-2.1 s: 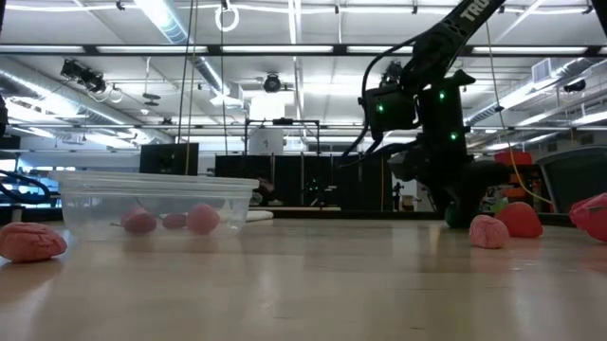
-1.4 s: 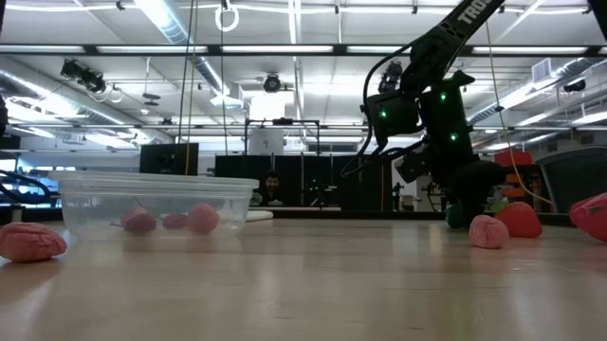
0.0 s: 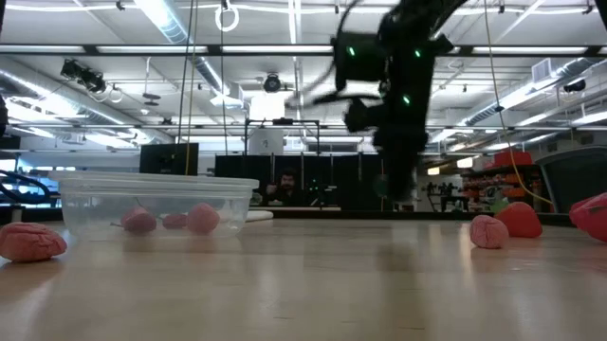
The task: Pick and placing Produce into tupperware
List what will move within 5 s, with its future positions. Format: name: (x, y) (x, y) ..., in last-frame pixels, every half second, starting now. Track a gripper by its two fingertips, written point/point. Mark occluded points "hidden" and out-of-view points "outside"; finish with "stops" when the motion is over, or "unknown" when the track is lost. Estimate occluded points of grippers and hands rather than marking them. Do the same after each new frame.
clear plastic tupperware: (156, 206) (156, 206) (156, 206) (168, 206) stops
green toy vegetable: (389, 187) (239, 80) (173, 154) (188, 205) (197, 206) (203, 207) stops
red toy strawberry: (517, 219) (517, 219) (517, 219) (517, 219) (517, 219) (517, 219) (517, 219) (526, 219) (500, 215) (342, 210) (257, 211)
small dark red toy fruit: (175, 221) (175, 221) (175, 221) (156, 224) stops
round pink toy fruit: (202, 219) (202, 219) (202, 219) (216, 218) stops
robot's right gripper: (391, 201)/(394, 194) (221, 71)/(231, 90) (154, 155)/(176, 160) (159, 177)/(184, 177) (315, 147)/(324, 149) (436, 121)/(451, 120) (482, 206)/(502, 197) (486, 233)/(500, 226) (478, 223)/(478, 223) (300, 79)/(300, 79) (270, 115)/(273, 116)

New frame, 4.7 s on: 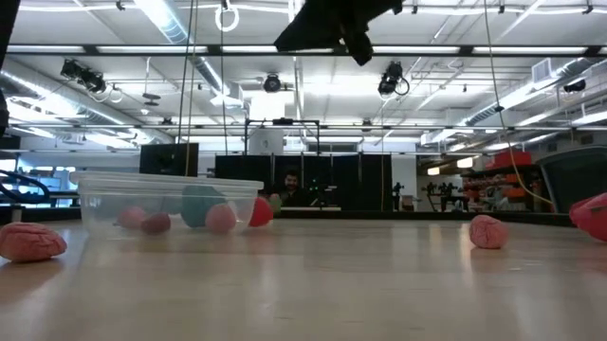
clear plastic tupperware: (168, 206) (168, 206) (168, 206) (168, 206) (147, 204) (134, 204) stops
green toy vegetable: (203, 207) (203, 207) (203, 207) (203, 207) (191, 206) (177, 206) stops
red toy strawberry: (260, 210) (256, 211) (252, 212) (249, 213) (249, 214) (258, 213) (227, 140) (193, 94) (171, 118) (149, 142) (156, 166)
pink toy cherry with stem: (132, 218) (132, 218) (132, 218) (132, 218) (121, 215) (93, 217) (86, 218) stops
small dark red toy fruit: (156, 224) (156, 224) (156, 224) (156, 224) (141, 222) stops
round pink toy fruit: (220, 218) (220, 218) (220, 218) (220, 218) (209, 218) stops
robot's right gripper: (274, 48)/(274, 48) (278, 149)/(286, 149) (272, 152)/(279, 147) (247, 189)/(252, 181) (216, 220)/(218, 209) (223, 220)/(224, 214) (220, 180)/(220, 180) (107, 34)/(107, 34) (110, 106)/(110, 106) (104, 114)/(104, 114) (116, 139)/(116, 139)

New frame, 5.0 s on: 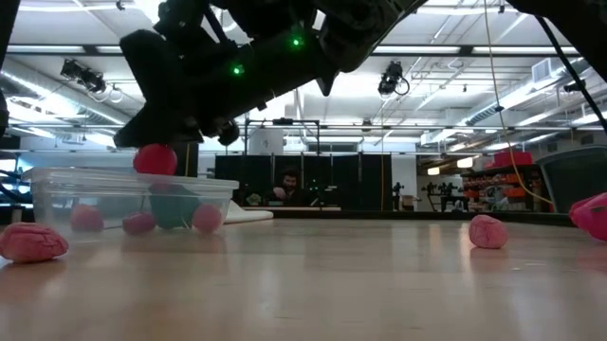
red toy strawberry: (156, 166) (160, 201) (154, 214) (150, 215) stops
small dark red toy fruit: (138, 224) (124, 224) (117, 224) stops
robot's left gripper: outside outside outside (10, 86)/outside outside outside outside outside outside outside outside
robot's right gripper: (116, 139)/(116, 139) (127, 164)/(135, 165) (275, 72)/(276, 80) outside outside stops

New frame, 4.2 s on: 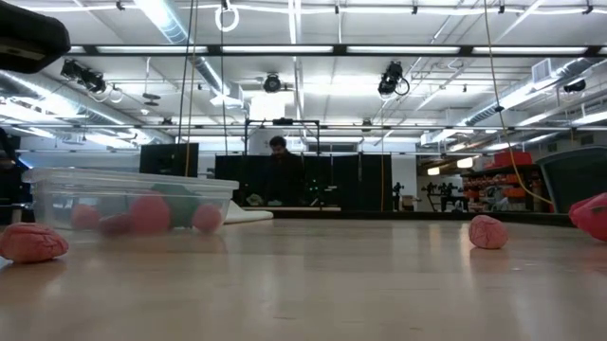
red toy apple: hidden hidden hidden hidden (47, 137) (109, 132) (104, 167) (107, 171) (102, 209) stops
robot's left gripper: outside outside outside outside (102, 76)/(102, 76) (136, 136)/(136, 137) (128, 141)/(128, 141) (137, 143)/(137, 143) (130, 166)/(124, 165) (149, 141)/(138, 136) (159, 118)/(153, 113)
robot's right gripper: outside outside outside outside outside outside outside outside outside outside (462, 118)/(453, 117)

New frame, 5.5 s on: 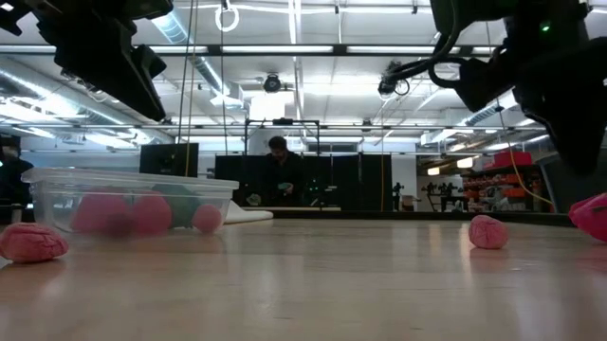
red toy strawberry: (151, 215) (151, 215) (151, 215) (151, 215) (151, 215) (151, 215) (151, 215) (151, 215) (151, 215) (174, 216) (173, 216)
red toy apple: (102, 211) (102, 211) (102, 211) (102, 211) (102, 211) (102, 211) (102, 211) (102, 211) (102, 211) (78, 209) (77, 209)
large crimson toy fruit: (596, 217) (596, 217) (604, 216) (605, 217) hidden (599, 211) (383, 89) (263, 119) (143, 149) (131, 204) (133, 205)
robot's left gripper: (159, 117)/(154, 115) (158, 117)/(154, 115) (158, 116)/(155, 115) (158, 116)/(155, 115) (158, 116)/(155, 115) (157, 116)/(156, 115) outside outside outside outside outside
robot's right gripper: (587, 177)/(577, 170) (603, 182)/(590, 174) outside outside outside outside (369, 96)/(379, 116) (195, 93)/(216, 112) (110, 136)/(140, 151) (94, 125)/(129, 140) (319, 112)/(324, 122)

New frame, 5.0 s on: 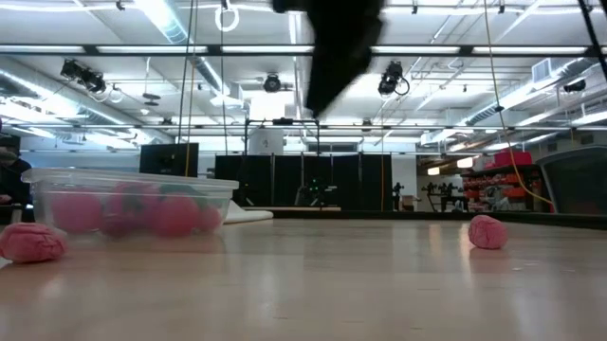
wrinkled pink toy fruit: (488, 232) (488, 232) (488, 232) (488, 232) (465, 226) (333, 186) (229, 165) (199, 187) (198, 197) stops
robot's right gripper: (303, 108)/(309, 119) (418, 219)/(420, 208) (459, 240)/(467, 226) (464, 239)/(482, 228) (466, 232)/(472, 229) (300, 156)/(302, 157) (193, 139)/(195, 141) (196, 156)/(207, 161) (136, 61)/(152, 94) outside/(52, 150) (11, 193)/(69, 200)

